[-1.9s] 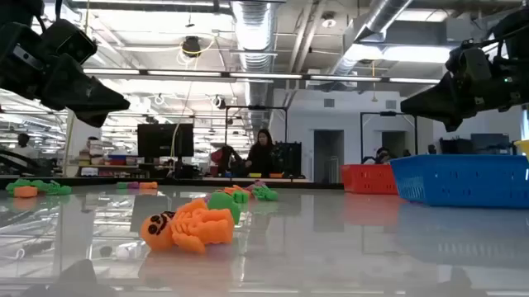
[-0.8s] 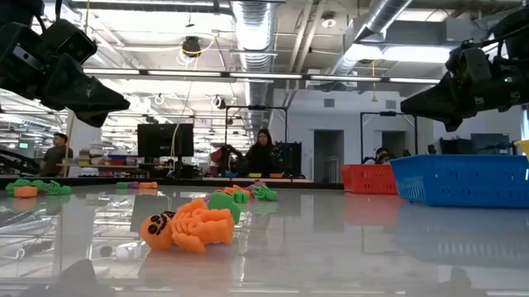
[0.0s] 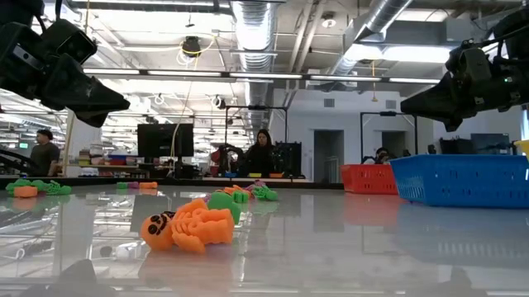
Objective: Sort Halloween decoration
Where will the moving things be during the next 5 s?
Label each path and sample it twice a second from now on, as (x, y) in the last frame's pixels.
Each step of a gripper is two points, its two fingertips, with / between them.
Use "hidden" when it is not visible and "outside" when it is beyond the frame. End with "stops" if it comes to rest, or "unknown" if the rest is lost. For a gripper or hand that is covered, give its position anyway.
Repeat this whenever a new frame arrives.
robot's left gripper: (126, 105)/(120, 101) (126, 105)/(120, 101) (126, 105)/(120, 101) (126, 105)/(120, 101) (129, 105)/(125, 102) (140, 91)/(138, 86) (138, 73)/(134, 68) (132, 68)/(127, 62) (134, 69)/(129, 63) stops
robot's right gripper: (398, 113)/(398, 117) (398, 113)/(398, 117) (398, 113)/(398, 117) (398, 113)/(398, 117) (398, 113)/(398, 117) (395, 65)/(394, 72) (334, 23)/(334, 29) (248, 115)/(251, 116) (243, 161)/(251, 160) (242, 191)/(249, 188) (250, 197)/(254, 194)

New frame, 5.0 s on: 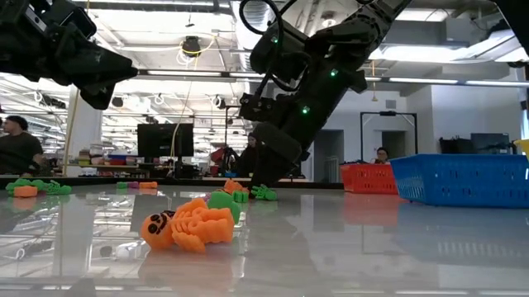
purple toy skeleton: (250, 191) (258, 139) (306, 143) (354, 148) hidden hidden hidden hidden hidden hidden hidden
robot's left gripper: (135, 71)/(130, 65) (135, 71)/(130, 65) (135, 71)/(130, 65) (134, 74)/(130, 69) (134, 74)/(130, 68) (137, 76)/(133, 71) (136, 80)/(132, 75) (130, 89)/(126, 84) stops
robot's right gripper: (250, 197)/(254, 194) (267, 136)/(267, 136) (344, 111)/(345, 111) (365, 143)/(367, 142) (366, 150)/(370, 149) (359, 146)/(368, 146) (283, 101)/(288, 111) (186, 39)/(190, 65) (190, 121)/(190, 134) (178, 96)/(176, 111) (207, 90)/(184, 96)

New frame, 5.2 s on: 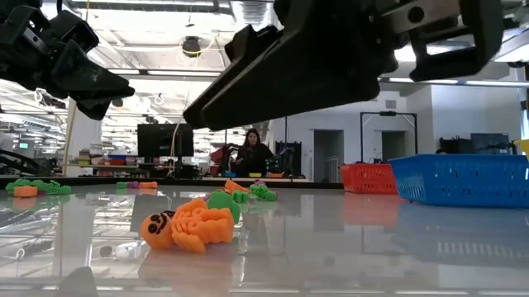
green toy skeleton: (222, 208) (222, 208) hidden hidden (241, 187) (298, 202) (294, 202) (293, 202) (293, 202) (326, 159) (414, 88)
orange toy skeleton: (188, 226) (188, 226) (190, 227) (192, 228) (197, 232) stops
robot's left gripper: (131, 90)/(127, 86) (133, 91)/(128, 86) (133, 91)/(129, 87) (133, 93)/(129, 89) (133, 93)/(129, 89) (133, 93)/(129, 89) (133, 94)/(129, 89) (134, 95)/(130, 91) (133, 95)/(130, 91) (134, 96)/(130, 91) (131, 104)/(127, 99)
robot's right gripper: (212, 118)/(192, 120) (232, 133)/(205, 132) (229, 198)/(206, 184) (227, 243)/(214, 230) (246, 200)/(235, 195) (295, 146)/(285, 144) (329, 91)/(323, 95) (303, 191)/(292, 187) (304, 219)/(285, 213) (321, 157)/(318, 156) (411, 90)/(409, 91)

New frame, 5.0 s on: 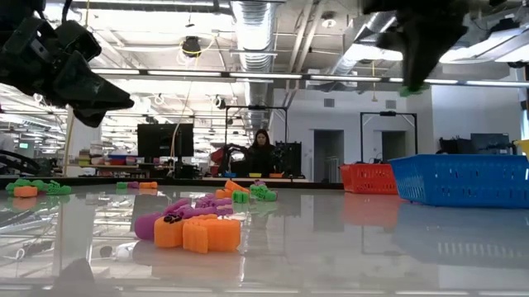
green toy skeleton: (414, 88) (446, 120) (460, 175) (467, 195) stops
robot's left gripper: (131, 104)/(127, 99) (129, 105)/(125, 101) (130, 99)/(125, 94) (126, 73)/(119, 67) (123, 106)/(118, 101) (123, 107)/(119, 101) (117, 118)/(113, 112) (115, 119)/(111, 112) stops
robot's right gripper: (411, 90)/(409, 91) (444, 123)/(442, 123) (454, 144)/(452, 146) (339, 104)/(348, 114) (217, 55)/(226, 61) (164, 133)/(174, 137) (194, 156)/(202, 160) (229, 156)/(235, 153) (242, 173)/(247, 171) (236, 176)/(242, 173) (238, 204)/(243, 198)

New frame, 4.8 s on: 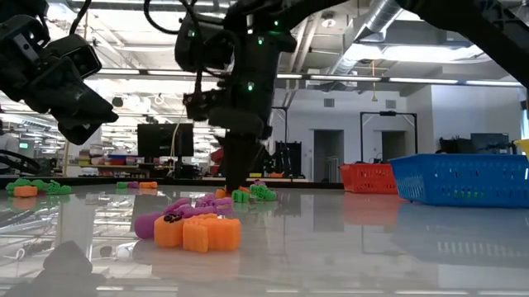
orange toy skeleton: (237, 190) (238, 190) (321, 87) (489, 12) hidden hidden hidden hidden hidden hidden hidden
robot's left gripper: (114, 118)/(109, 112) (114, 118)/(109, 112) (113, 118)/(109, 112) (114, 118)/(109, 112) (116, 117)/(112, 112) (127, 83)/(122, 77) (132, 49)/(125, 42) (156, 75)/(153, 69) (113, 120)/(108, 113) (78, 171)/(70, 174) (54, 197)/(46, 201)
robot's right gripper: (233, 195)/(239, 190) (241, 195)/(242, 194) (302, 57)/(301, 60) outside/(527, 58) outside outside outside (315, 53)/(316, 60) (300, 108)/(298, 111) (325, 71)/(317, 82) (340, 52)/(327, 65)

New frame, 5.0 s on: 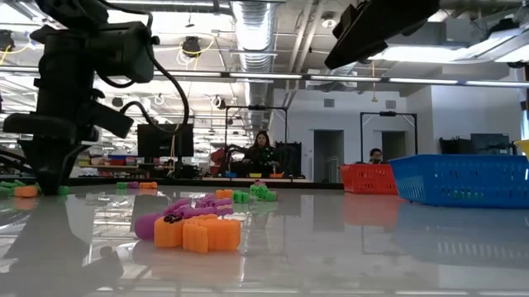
green toy skeleton: (53, 190) (82, 181) (229, 117) (356, 96) (434, 148) (466, 189) (475, 191) (484, 194) stops
robot's left gripper: (54, 197)/(46, 201) (91, 181)/(90, 181) (232, 76)/(231, 75) (381, 85)/(382, 84) (434, 116)/(436, 115) (417, 139)/(430, 135) (278, 102)/(278, 104) (145, 84)/(143, 83) (86, 123)/(73, 115) (162, 136)/(164, 139) (156, 161)/(154, 161)
robot's right gripper: (340, 52)/(327, 65) (377, 82)/(366, 93) (354, 44)/(349, 54) outside outside outside outside outside outside (354, 7)/(359, 14) (355, 8)/(358, 14)

